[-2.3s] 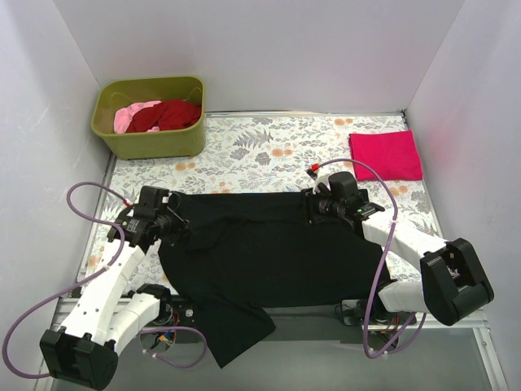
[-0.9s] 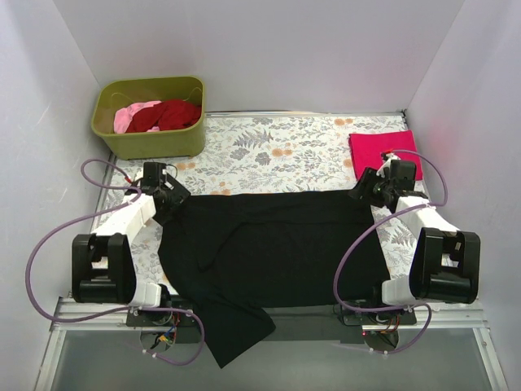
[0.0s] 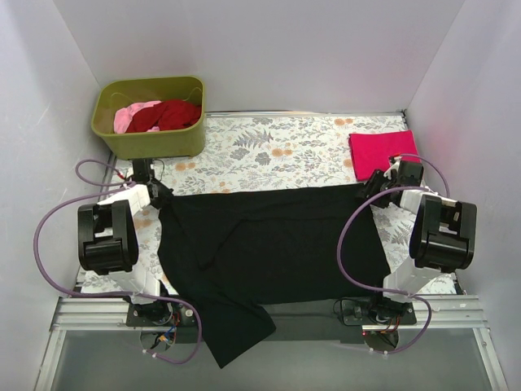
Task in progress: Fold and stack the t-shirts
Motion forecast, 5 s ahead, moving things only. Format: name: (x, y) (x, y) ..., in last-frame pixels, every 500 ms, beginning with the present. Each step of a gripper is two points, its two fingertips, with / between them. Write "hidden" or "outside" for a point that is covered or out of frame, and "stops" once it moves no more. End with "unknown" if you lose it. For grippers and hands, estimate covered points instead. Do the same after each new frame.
robot's left gripper: (173, 197)/(173, 196) (171, 193)/(171, 183) (197, 189)/(205, 171) (238, 240)/(248, 233) (228, 234)/(238, 228) (219, 224)/(229, 218) (211, 216)/(221, 210) (210, 211)/(224, 201) (214, 212)/(224, 204) stops
robot's right gripper: (357, 195)/(364, 199) (358, 189)/(364, 193) (329, 184)/(336, 185) (300, 222)/(307, 220) (296, 223)/(303, 222) (295, 226)/(302, 224) (281, 232)/(288, 229) (239, 227)/(245, 225) (228, 225)/(233, 225) (226, 218)/(232, 220) (226, 215)/(231, 218)

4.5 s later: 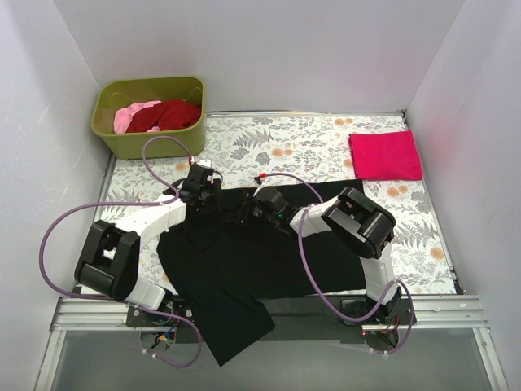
robot's left gripper: (213, 212)/(223, 204) (214, 213)/(224, 205) (215, 213)/(223, 205) (211, 211)/(223, 199) (208, 202)/(220, 188) (199, 225)/(207, 208) (200, 244)/(207, 228) (202, 247)/(209, 228) (200, 246)/(208, 227) (202, 251)/(209, 229) (205, 255)/(213, 233)
robot's right gripper: (227, 218)/(232, 219) (225, 215)/(230, 218) (225, 217)/(226, 217) (226, 216)/(226, 216) (234, 227)/(234, 227) (241, 225)/(241, 225) (240, 232)/(247, 232) (236, 235)/(240, 235) (240, 240)/(240, 240) (237, 236)/(237, 236) (237, 234)/(237, 234)

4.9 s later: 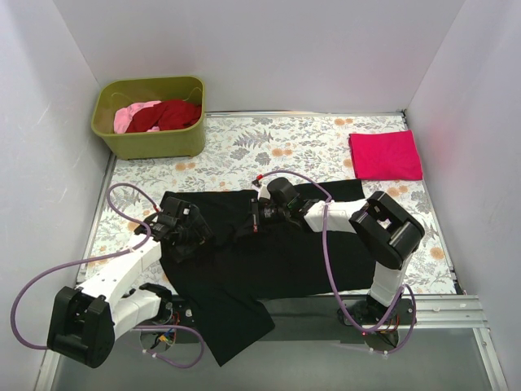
robot's left gripper: (205, 255)/(212, 233) (209, 252)/(213, 241) (211, 240)/(211, 239) (205, 256)/(211, 237) (204, 261)/(210, 242) (208, 258)/(210, 251) (207, 249)/(207, 249) (201, 256)/(201, 255) (190, 235)/(195, 217) (185, 202)/(186, 194) (171, 206)/(171, 195)
robot's right gripper: (237, 234)/(237, 234) (236, 233)/(236, 233) (243, 239)/(243, 239) (248, 246)/(248, 246) (248, 246)/(248, 246) (248, 245)/(248, 245) (255, 244)/(255, 244) (254, 242)/(261, 240) (332, 176)/(341, 178) (349, 178)/(354, 181) (353, 189)/(357, 192)

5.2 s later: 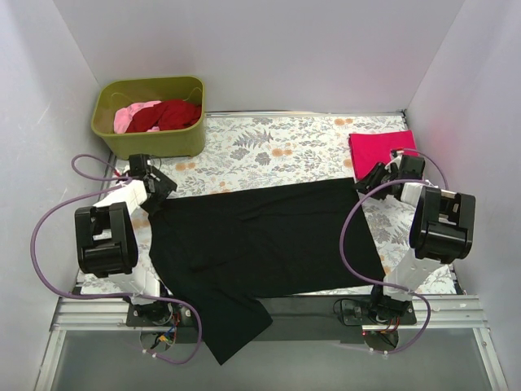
robot's left gripper: (169, 205)/(170, 187) (168, 199)/(169, 189) (167, 213)/(168, 204) (167, 222)/(167, 216) (166, 222)/(166, 217) (164, 220)/(165, 207) (167, 212)/(167, 203) (169, 213)/(169, 212) (165, 214)/(165, 214) (165, 229)/(165, 223) (161, 207)/(162, 196)
robot's right gripper: (355, 185)/(359, 188) (318, 180)/(323, 181) (271, 175)/(275, 175) (222, 195)/(225, 193) (234, 186)/(238, 186) (242, 181)/(246, 181) (285, 173)/(289, 173) (302, 184)/(306, 184) (307, 186)/(311, 186) (312, 188)/(316, 188) (325, 186)/(330, 187)

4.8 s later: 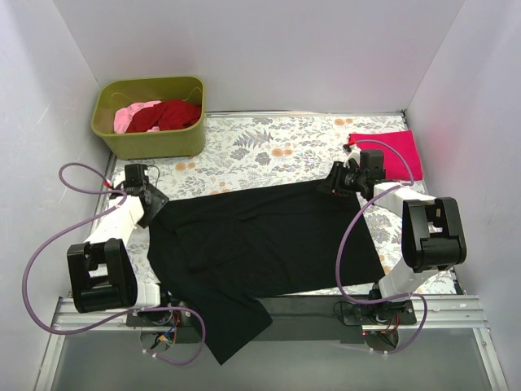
black t-shirt: (256, 250) (253, 246) (249, 242) (249, 241) (249, 241) (249, 241) (249, 242) (249, 242) (249, 241) (249, 236) (248, 227)
robot's left gripper: (159, 218)/(160, 202) (166, 209)/(167, 202) (166, 193)/(166, 186) (167, 200)/(169, 181) (173, 223)/(178, 200) (173, 222)/(179, 200) (174, 222)/(179, 201) (173, 222)/(178, 200) (177, 207)/(179, 194) (176, 192)/(177, 181) (175, 191)/(175, 172)
robot's right gripper: (319, 187)/(324, 188) (336, 195)/(341, 197) (343, 193)/(348, 196) (314, 189)/(320, 188) (255, 196)/(259, 190) (248, 207)/(251, 200) (250, 206)/(250, 205) (252, 213)/(254, 206) (298, 189)/(306, 184) (309, 180)/(317, 179) (308, 172)/(318, 171)

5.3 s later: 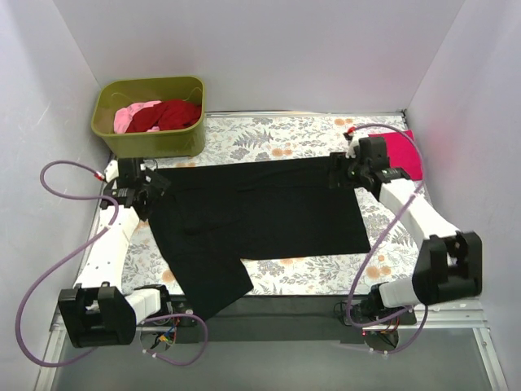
robot's left gripper: (162, 206)/(161, 184) (170, 258)/(171, 242) (175, 263)/(175, 253) (179, 254)/(179, 253) (181, 247)/(181, 247) (182, 245)/(182, 245) (182, 245)/(182, 245) (182, 243)/(182, 243) (178, 238)/(178, 238) stops
robot's right gripper: (326, 181)/(342, 180) (337, 212)/(353, 213) (343, 213)/(357, 216) (355, 224)/(368, 228) (368, 240)/(378, 246) (363, 240)/(367, 242) (366, 247)/(374, 252) (369, 251)/(369, 251) (372, 241)/(372, 241) (367, 243)/(370, 245) (367, 246)/(373, 249)

